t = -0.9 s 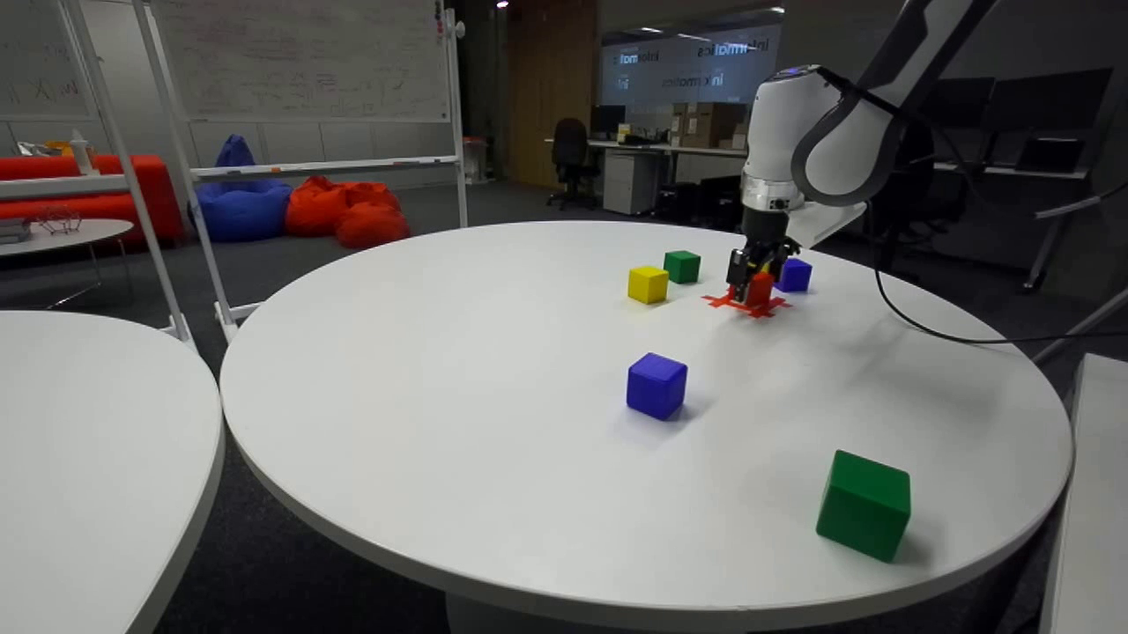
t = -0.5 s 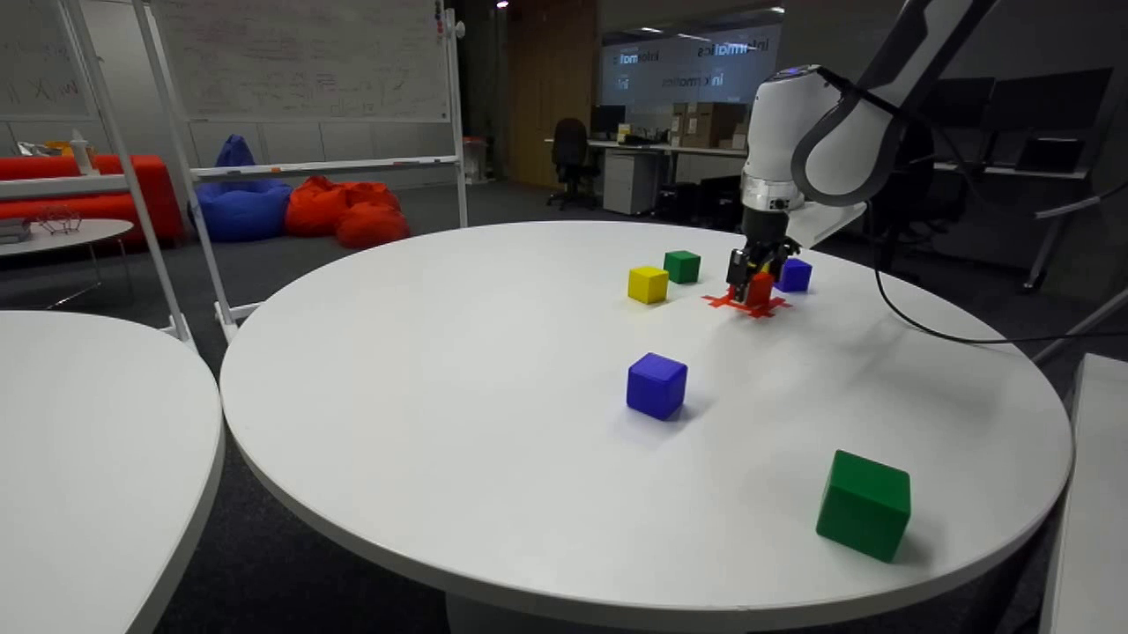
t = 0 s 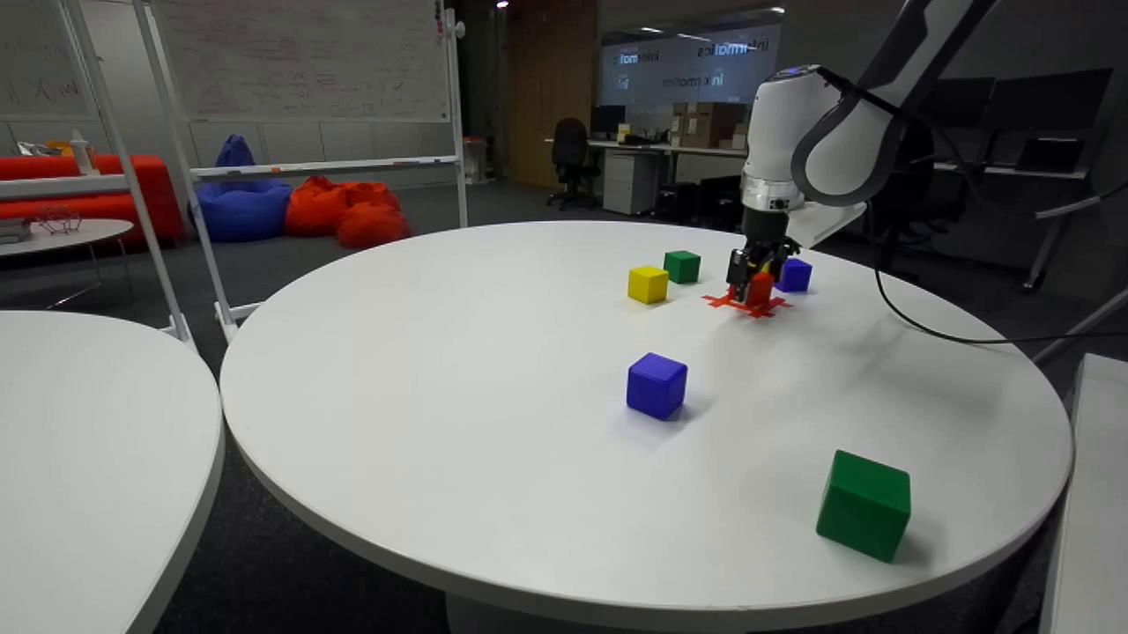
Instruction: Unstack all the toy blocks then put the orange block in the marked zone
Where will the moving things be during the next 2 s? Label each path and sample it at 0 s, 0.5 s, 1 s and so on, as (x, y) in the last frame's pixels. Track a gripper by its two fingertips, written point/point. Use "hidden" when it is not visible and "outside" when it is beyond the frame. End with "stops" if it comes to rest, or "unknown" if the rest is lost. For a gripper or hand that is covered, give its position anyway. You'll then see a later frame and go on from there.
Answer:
gripper: (772, 280)/(741, 301) (769, 281)/(739, 302) (772, 261)/(741, 283) (781, 221)/(748, 247) (786, 217)/(752, 243)

